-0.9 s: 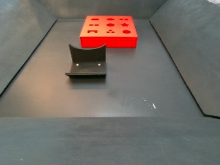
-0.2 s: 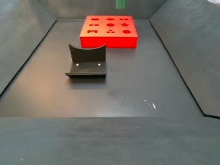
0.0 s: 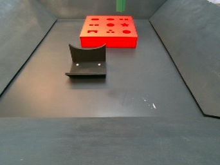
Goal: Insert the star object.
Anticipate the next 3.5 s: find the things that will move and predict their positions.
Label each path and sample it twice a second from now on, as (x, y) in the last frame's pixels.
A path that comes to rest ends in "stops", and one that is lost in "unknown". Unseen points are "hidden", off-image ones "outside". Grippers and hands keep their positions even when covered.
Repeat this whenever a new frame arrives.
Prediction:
green star-shaped peg: (121, 6) (121, 7) (122, 8) (123, 10) (124, 11) (125, 12) stops

